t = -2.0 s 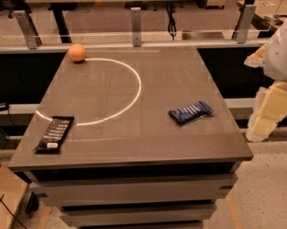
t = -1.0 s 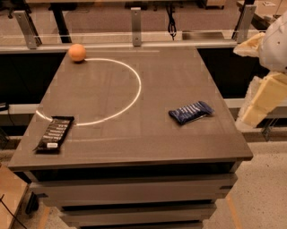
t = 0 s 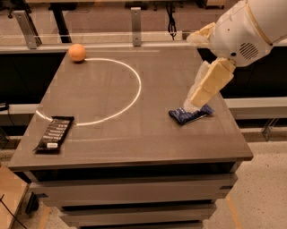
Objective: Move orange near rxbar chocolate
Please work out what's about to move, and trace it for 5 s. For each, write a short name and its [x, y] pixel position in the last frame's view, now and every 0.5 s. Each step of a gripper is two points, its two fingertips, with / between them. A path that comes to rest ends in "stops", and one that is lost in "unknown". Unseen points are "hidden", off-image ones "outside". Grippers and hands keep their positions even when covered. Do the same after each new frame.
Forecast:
robot gripper with yellow fingers: [188, 108]/[188, 39] [168, 94]/[178, 32] [146, 81]/[166, 28] [118, 71]/[139, 29] [105, 67]/[128, 30] [97, 68]/[122, 33] [83, 69]/[109, 40] [71, 70]/[96, 46] [70, 69]/[95, 46] [66, 68]/[90, 46] [62, 66]/[86, 46]

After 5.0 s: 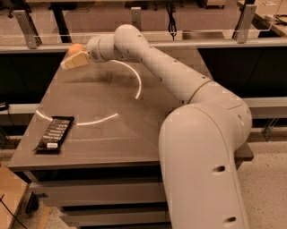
orange fruit: [77, 52] [77, 52] [77, 52] [77, 52] [77, 52] [76, 53] [73, 53] [71, 48] [72, 38] [72, 32] [69, 40]
robot gripper with yellow fingers: [62, 66]/[86, 46] [60, 65]/[83, 45] [57, 64]/[81, 45] [57, 63]/[80, 46] [57, 63]/[80, 46] [60, 59]/[76, 48] [64, 55]/[72, 49] [63, 50]/[71, 43] [63, 41]/[72, 32] [63, 36]/[73, 26] [60, 44]/[70, 33]

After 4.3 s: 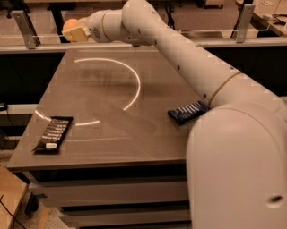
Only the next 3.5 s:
orange fruit: [73, 30] [70, 37] [68, 45] [66, 55] [64, 68] [63, 82] [65, 94] [68, 104]
robot gripper with yellow fingers: [64, 34]/[74, 23] [61, 42]/[71, 31] [59, 50]/[69, 38] [57, 60]/[67, 47] [56, 74]/[66, 61] [55, 89]/[65, 75] [57, 101]/[66, 86] [60, 112]/[69, 96]

